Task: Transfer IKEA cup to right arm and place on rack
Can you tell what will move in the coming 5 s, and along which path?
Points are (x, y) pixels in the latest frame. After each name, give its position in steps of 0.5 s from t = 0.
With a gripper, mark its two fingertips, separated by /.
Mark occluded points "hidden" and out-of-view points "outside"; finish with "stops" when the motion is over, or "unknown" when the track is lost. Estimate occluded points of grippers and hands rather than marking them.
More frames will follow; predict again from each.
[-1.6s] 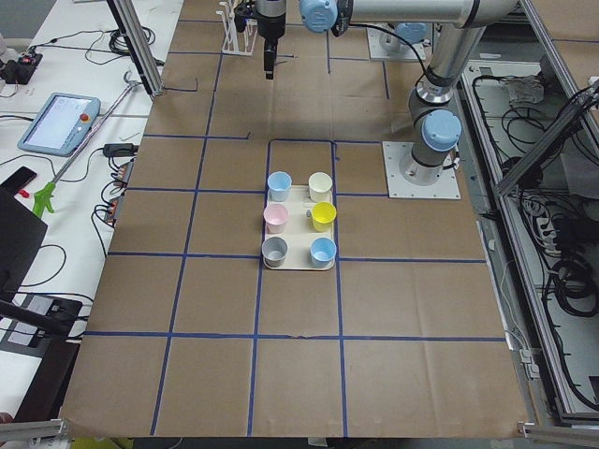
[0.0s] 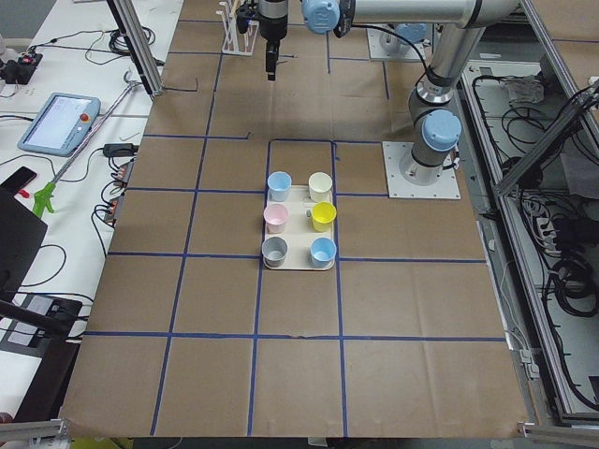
light blue cup: (279, 186) (279, 186) (279, 186) (279, 186) (279, 186) (279, 186) (279, 186) (279, 186) (279, 186) (277, 178) (272, 162)
robot's left gripper: (272, 81)/(275, 63) (268, 92)/(272, 73) (268, 127)/(272, 106) (273, 149)/(275, 127) (276, 162)/(278, 141) (278, 175)/(279, 154) (282, 184)/(283, 163) (283, 185)/(284, 165) (282, 179)/(282, 175) (279, 173)/(279, 173) (277, 152)/(277, 151)
robot's right gripper: outside outside outside outside outside outside outside (295, 1)/outside outside outside (274, 3)/(286, 12)

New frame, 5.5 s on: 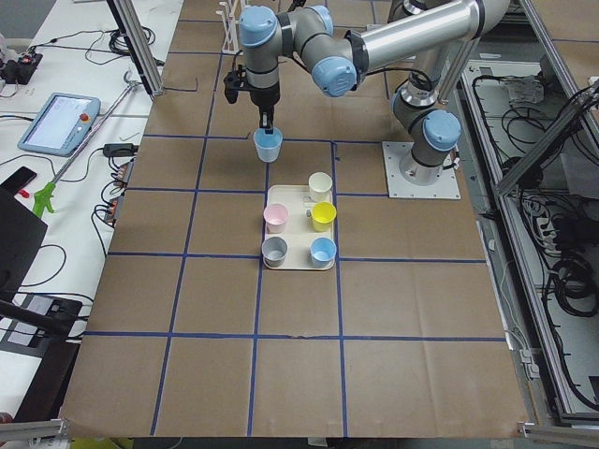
light blue cup: (268, 145) (254, 116) (239, 88) (225, 59) (232, 51) (242, 44) (249, 40) (251, 38) stops
robot's left gripper: (270, 133)/(270, 133) (240, 97)/(240, 96) (222, 55)/(222, 54) (233, 50)/(234, 49) (249, 51)/(249, 50) (258, 40)/(259, 40) (260, 40)/(261, 39) (263, 37)/(264, 37) stops
robot's right gripper: (274, 2)/(289, 15) outside/(285, 13) outside/(286, 14) outside/(290, 17) outside/(288, 15) (272, 1)/(286, 20) (268, 4)/(282, 22) (263, 8)/(276, 25) (257, 15)/(271, 31) (253, 19)/(268, 35) (249, 19)/(265, 36)

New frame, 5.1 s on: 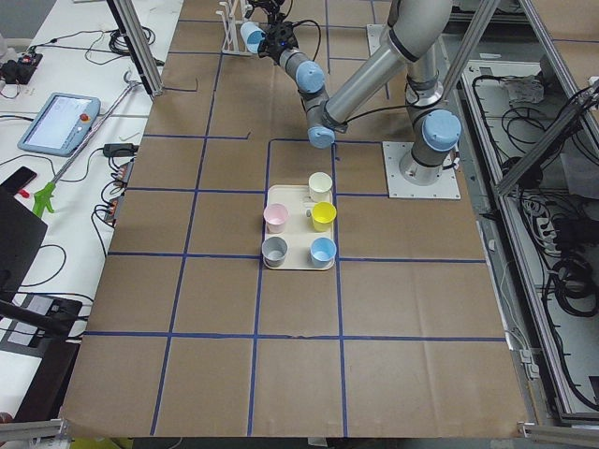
light blue cup: (253, 37) (253, 37) (253, 37) (253, 37) (253, 37) (252, 36) (251, 36) (249, 36) (244, 31) (235, 21) hidden
robot's left gripper: (264, 35)/(264, 35) (264, 35)/(265, 35) (264, 36)/(265, 35) (264, 35)/(264, 35) (263, 35)/(264, 35) (262, 36)/(263, 35) (254, 39)/(269, 31) (244, 51)/(266, 39) (234, 68)/(255, 53) (211, 93)/(227, 74) (204, 109)/(213, 89)
robot's right gripper: (249, 20)/(264, 36) (244, 24)/(260, 40) (242, 28)/(258, 44) (242, 31)/(257, 46) (242, 34)/(254, 45) (241, 32)/(253, 44) (241, 32)/(253, 44) (241, 32)/(253, 44) (233, 29)/(244, 41) (224, 12)/(233, 23) outside/(224, 2)

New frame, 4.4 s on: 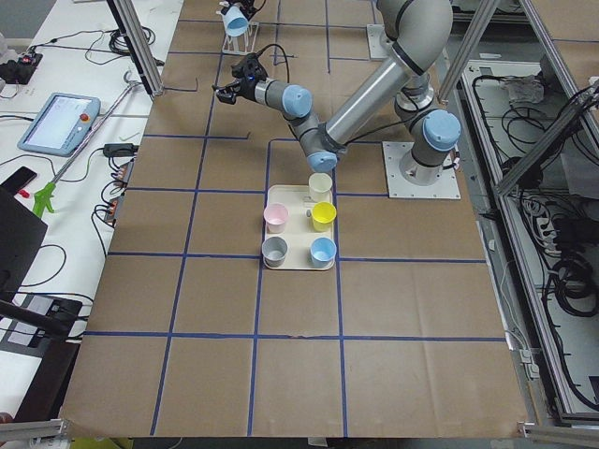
light blue cup: (235, 21) hidden hidden hidden (216, 0) (217, 3) (219, 7) (220, 12) (221, 16) stops
robot's left gripper: (215, 86)/(233, 68) (204, 108)/(215, 88) (219, 104)/(226, 85) (257, 84)/(260, 64) (271, 80)/(274, 61) (275, 98)/(276, 78) (299, 137)/(298, 115) (315, 155)/(314, 132) (319, 166)/(318, 144) (321, 178)/(320, 157) (322, 186)/(321, 166)
robot's right gripper: (225, 16)/(235, 27) (221, 1)/(226, 6) outside outside outside (209, 0)/outside (212, 8)/(213, 0) (215, 11)/(216, 1) (214, 10)/outside outside outside

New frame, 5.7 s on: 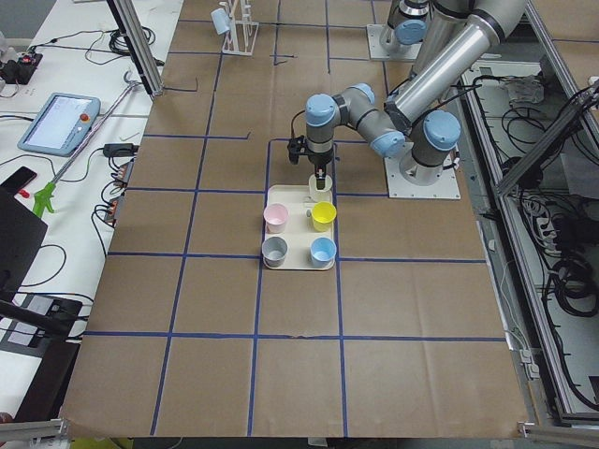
cream cup: (320, 187) (309, 178) (299, 170) (277, 142) (251, 108) (230, 78) (231, 66) (231, 53) (246, 47) (251, 44) (254, 41)
robot's left gripper: (321, 189)/(320, 172) (318, 182)/(318, 180) (301, 166)/(301, 166) (281, 125)/(281, 125) (252, 92)/(253, 92) (232, 68)/(233, 68) (231, 57)/(231, 56) (241, 49)/(242, 49) (258, 45)/(258, 45) (266, 40)/(266, 40) (267, 39)/(267, 39)
robot's right gripper: outside outside outside outside outside outside outside/(268, 6) outside/(269, 7) outside/(268, 9) (257, 0)/(270, 21) (256, 14)/(269, 33)

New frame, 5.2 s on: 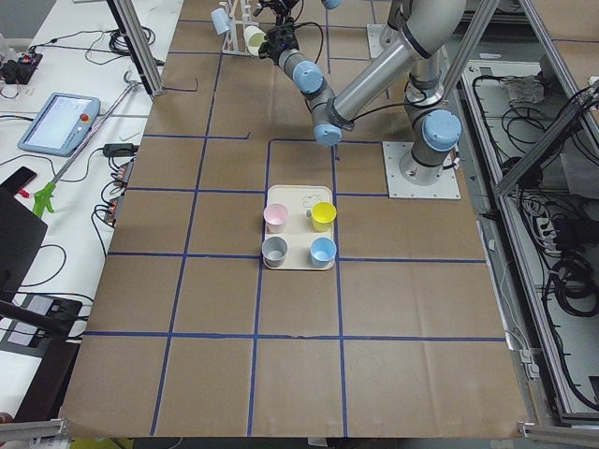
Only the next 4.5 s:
robot's right gripper: (256, 18)/(270, 36) (260, 23)/(275, 42) (255, 22)/(270, 41) (249, 24)/(264, 43) (245, 26)/(260, 45) (245, 29)/(261, 47) stops

